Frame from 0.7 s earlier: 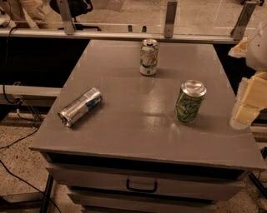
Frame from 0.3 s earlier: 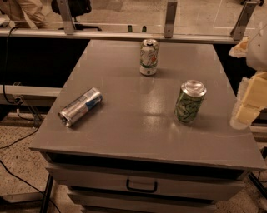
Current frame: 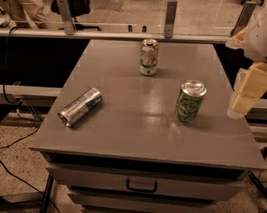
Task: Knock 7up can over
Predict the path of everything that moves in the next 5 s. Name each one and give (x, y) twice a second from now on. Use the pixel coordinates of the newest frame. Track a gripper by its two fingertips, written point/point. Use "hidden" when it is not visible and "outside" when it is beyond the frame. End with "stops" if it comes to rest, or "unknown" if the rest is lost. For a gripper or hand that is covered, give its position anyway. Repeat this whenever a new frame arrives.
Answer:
robot gripper: (233, 114)/(227, 44) (219, 85)/(218, 18) (204, 72)/(207, 15) (187, 68)/(194, 21) (170, 64)/(182, 28) (162, 65)/(178, 30) (151, 68)/(172, 36) (147, 68)/(169, 36) (142, 70)/(164, 40) (140, 70)/(160, 43) (138, 65)/(153, 47)

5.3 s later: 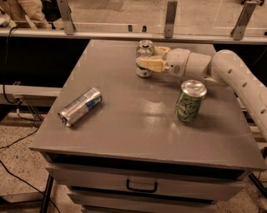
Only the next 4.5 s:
white and green 7up can: (145, 59) (149, 52) (160, 51) (175, 52) (181, 57) (182, 63) (179, 68) (178, 69) (168, 75) (168, 76)
robot gripper: (138, 61)/(149, 49) (142, 55)/(153, 41) (153, 54)/(162, 39) (167, 56)/(174, 39) (173, 62)/(179, 44) (174, 69)/(180, 51) (172, 73)/(177, 55) (170, 75)/(174, 58) (174, 83)/(178, 50) (186, 79)/(186, 46)

